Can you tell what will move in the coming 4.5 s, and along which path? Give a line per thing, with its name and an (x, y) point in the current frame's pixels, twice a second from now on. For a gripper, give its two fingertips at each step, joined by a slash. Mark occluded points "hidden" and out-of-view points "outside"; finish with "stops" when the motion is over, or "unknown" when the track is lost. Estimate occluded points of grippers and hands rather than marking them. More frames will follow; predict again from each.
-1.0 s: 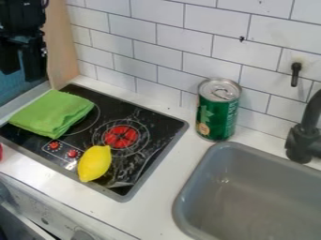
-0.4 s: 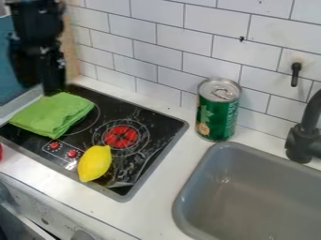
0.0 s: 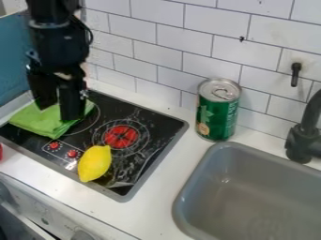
yellow lemon: (94, 163) (94, 163) (94, 163) (94, 163) (94, 163) (95, 161) (116, 169) (134, 190) (141, 196) (147, 200)
black robot gripper: (46, 108)/(72, 119) (56, 126)/(82, 140) (66, 142)/(93, 157) (74, 155)/(101, 172) (77, 162)/(103, 177) (80, 159)/(104, 174) (102, 169)/(126, 183) (121, 192)/(144, 207) (127, 197)/(152, 214) (133, 201)/(157, 219)

